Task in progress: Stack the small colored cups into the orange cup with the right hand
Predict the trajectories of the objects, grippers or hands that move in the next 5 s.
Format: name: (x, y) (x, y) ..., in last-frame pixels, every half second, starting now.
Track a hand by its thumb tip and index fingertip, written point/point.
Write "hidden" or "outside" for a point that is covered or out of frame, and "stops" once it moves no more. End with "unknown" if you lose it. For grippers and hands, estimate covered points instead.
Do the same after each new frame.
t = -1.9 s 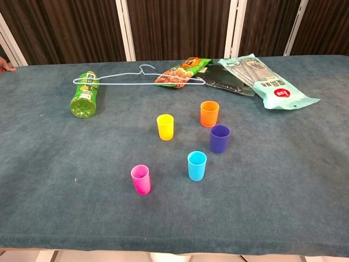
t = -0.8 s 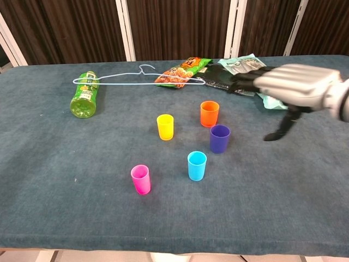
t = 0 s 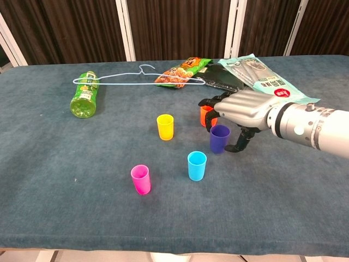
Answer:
purple cup: (220, 139) (221, 128) (213, 87) (211, 104) (209, 114) hidden hidden (209, 114) stops
yellow cup: (165, 127) (165, 127) (165, 127) (165, 127) (165, 127) (165, 127) (164, 124) (197, 89) (211, 95) (211, 110) (210, 112)
five-fingered robot hand: (226, 148)/(209, 130) (225, 136)/(213, 120) (215, 97)/(207, 77) (211, 108)/(196, 78) (192, 121)/(171, 83) (169, 134)/(159, 116) (164, 130)/(158, 114) (196, 96)/(191, 78) (211, 101)/(205, 84) (211, 109)/(194, 77) (213, 156)/(182, 124)

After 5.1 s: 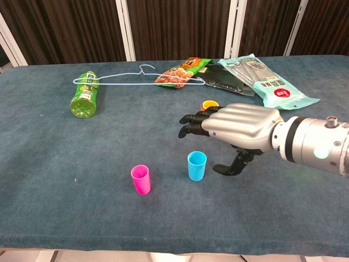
light blue cup: (197, 166) (197, 166) (201, 108) (211, 87) (216, 94) (209, 106) hidden (210, 111) stops
pink cup: (141, 180) (141, 180) (141, 180) (141, 180) (141, 180) (141, 180) (141, 180) (141, 180) (142, 180) (151, 156) (191, 82)
five-fingered robot hand: (214, 168)/(180, 136) (205, 170)/(190, 156) (207, 113)/(197, 95) (216, 92)/(208, 74) (220, 98)/(212, 80) (220, 106)/(207, 81) (189, 153)/(156, 114) (161, 181)/(139, 159) (150, 184)/(136, 167) (155, 161)/(145, 146) (193, 88)/(187, 71)

